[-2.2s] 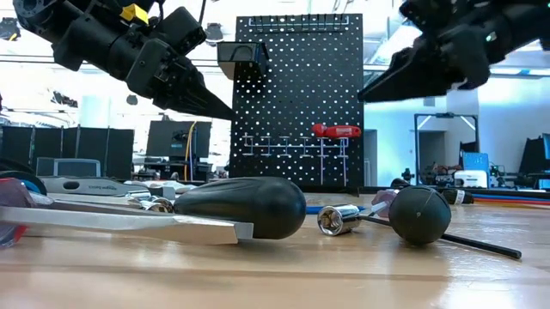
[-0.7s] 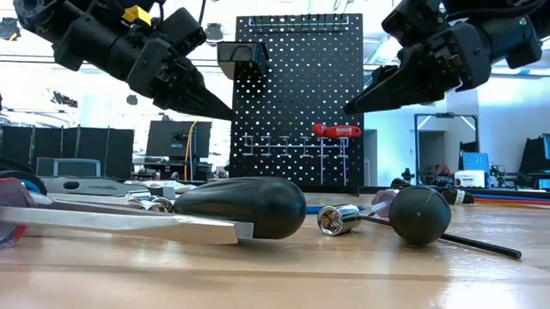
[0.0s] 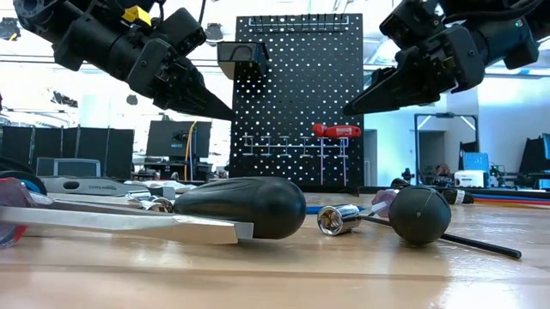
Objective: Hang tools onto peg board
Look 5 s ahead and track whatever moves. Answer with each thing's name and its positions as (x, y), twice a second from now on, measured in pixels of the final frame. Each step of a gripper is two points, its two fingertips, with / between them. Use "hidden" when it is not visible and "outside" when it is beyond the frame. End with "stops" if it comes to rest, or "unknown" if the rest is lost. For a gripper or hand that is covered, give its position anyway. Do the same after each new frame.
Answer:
red and clear handled screwdriver: (382, 206) (382, 206) (388, 202) (404, 193) (406, 164) (360, 143) (353, 143) (347, 143) (351, 154) (347, 174) (328, 180)
black handled screwdriver: (419, 215) (419, 215) (424, 212) (430, 208) stops
blue T-handle hex key: (391, 224) (391, 224) (396, 220) (405, 215) (411, 214) stops
robot's left gripper: (234, 118)/(234, 118) (234, 117)/(234, 117) (232, 121)/(232, 121) (232, 121)/(232, 121) (234, 119)/(234, 119) (286, 103)/(285, 100) (299, 168)/(304, 163) (306, 159)/(306, 158) (302, 163)/(302, 163) (291, 178)/(291, 178) (281, 167)/(281, 167)
robot's right gripper: (353, 109)/(342, 113) (373, 157)/(341, 162) (378, 220)/(353, 214) (405, 199)/(394, 194) (406, 165)/(400, 161) (351, 157)/(346, 150) (339, 154)/(336, 145) (335, 151)/(332, 142) (334, 157)/(331, 148) (357, 153)/(351, 142) (386, 139)/(387, 131)

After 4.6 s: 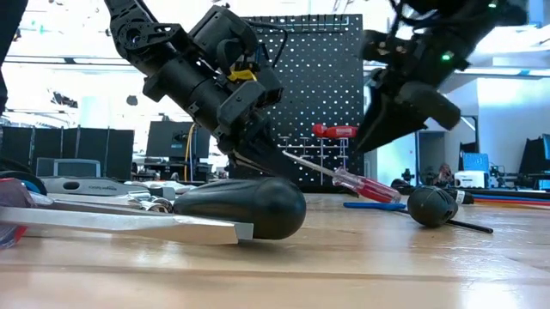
red and clear handled screwdriver: (345, 178) (324, 181) (302, 184) (300, 187) (298, 190) (292, 158) (281, 75) (271, 20) (260, 8) (255, 2) (255, 2)
robot's left gripper: (290, 179)/(290, 179) (279, 152)/(279, 152) (257, 100)/(257, 100) (253, 158)/(254, 160) (266, 198)/(267, 203) (275, 201)/(275, 201) (302, 97)/(302, 97) outside outside outside outside
robot's right gripper: (362, 149)/(357, 139) (385, 132)/(387, 126) (361, 121)/(360, 121) (327, 137)/(326, 136) (348, 136)/(342, 131) (364, 119)/(363, 113) (397, 90)/(395, 88) (335, 62)/(331, 73) (276, 45)/(270, 64) (266, 4)/(258, 29) (255, 12)/(250, 33)

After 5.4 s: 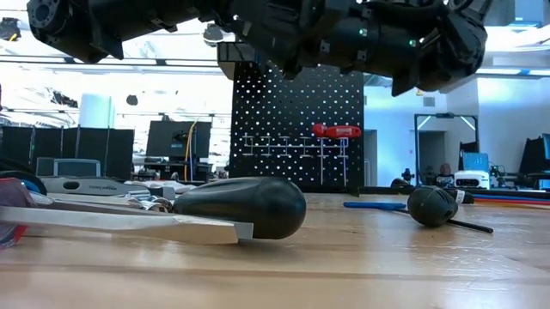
red and clear handled screwdriver: (255, 2) (256, 2) (274, 7) (285, 14) (296, 22) (311, 27) (336, 13) (352, 5) (347, 5) (342, 5) (338, 6)
robot's left gripper: outside outside outside outside (283, 35)/(284, 33) (248, 60)/(250, 60) (246, 65)/(248, 64) (246, 63)/(248, 63) (245, 66)/(247, 66) stops
robot's right gripper: (230, 9)/(230, 28) (228, 36)/(228, 38) (259, 55)/(259, 56) (261, 62)/(261, 62) (268, 69)/(268, 69) (290, 82)/(290, 83) (328, 60)/(328, 60) (342, 35)/(342, 35) (327, 37)/(327, 37) (330, 40)/(330, 40) (332, 45)/(332, 45)

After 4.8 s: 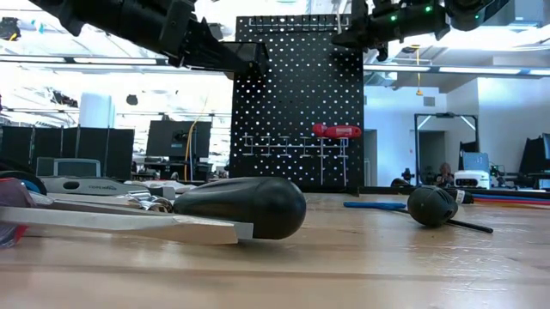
red and clear handled screwdriver: (339, 5) (335, 9) (336, 15) (338, 22) (337, 26) stops
robot's left gripper: (245, 68)/(246, 68) (244, 69)/(246, 68) (244, 69)/(246, 68) (244, 69)/(246, 68) (244, 71)/(246, 70) (241, 77)/(242, 77) (241, 78)/(242, 79) (240, 79)/(241, 80) (239, 82)/(239, 84) (239, 82)/(240, 84) (195, 99)/(186, 101)
robot's right gripper: (331, 42)/(331, 42) (333, 51)/(333, 51) (336, 66)/(336, 66) (336, 68)/(337, 69) (336, 77)/(342, 82) (364, 62)/(367, 68) (384, 68)/(379, 75) (406, 144)/(394, 145) (417, 127)/(409, 128) (400, 149)/(397, 151) (355, 168)/(349, 169)

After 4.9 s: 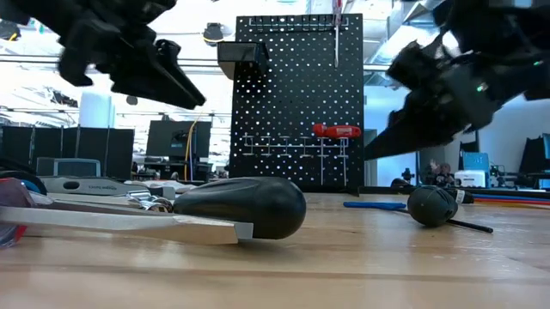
black handled screwdriver: (432, 206) (432, 206) (432, 206) (432, 206) (432, 206) (432, 206) (432, 206) (432, 206) (432, 206) (389, 179) (345, 152)
blue T-handle hex key: (411, 214) (411, 214) (411, 214) (411, 214) (411, 214) (411, 214) (411, 214) (411, 214) (411, 214) (388, 212) (364, 210)
robot's left gripper: (203, 101)/(195, 105) (184, 93)/(179, 92) (164, 104)/(156, 99) (161, 70)/(151, 62) (191, 85)/(186, 86) (193, 85)/(189, 82) (183, 77)/(175, 70) (175, 73)/(166, 64) (170, 71)/(160, 61) (169, 74)/(158, 63) (185, 78)/(178, 72)
robot's right gripper: (362, 157)/(358, 159) (378, 177)/(359, 173) (444, 106)/(422, 114) (446, 81)/(430, 95) (389, 131)/(384, 139) outside outside outside/(531, 75) (480, 191)/(452, 185) (446, 233)/(436, 229) (374, 173)/(373, 174)

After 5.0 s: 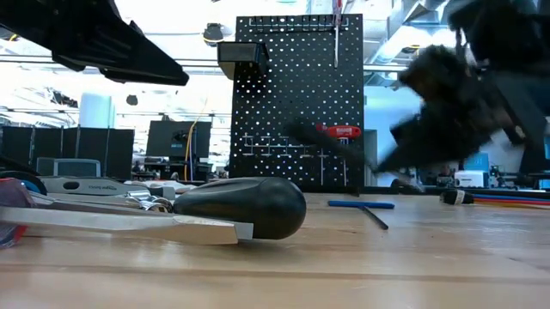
black handled screwdriver: (345, 152) (339, 56) (340, 15) (341, 13) (343, 16) (339, 31) (315, 47) (311, 59) (307, 72) (305, 74) (305, 60)
robot's left gripper: (185, 78)/(178, 72) (223, 54)/(212, 45) (276, 5)/outside (320, 1)/outside outside outside (312, 50)/(318, 50) (299, 81)/(305, 82) (304, 77)/(310, 78) (309, 68)/(316, 69) (308, 51)/(315, 52)
robot's right gripper: (374, 173)/(373, 174) (339, 40)/(338, 41) (346, 34)/(345, 35) (345, 31)/(344, 32) (347, 32)/(346, 33) (361, 89)/(355, 95) (368, 129)/(364, 134) stops

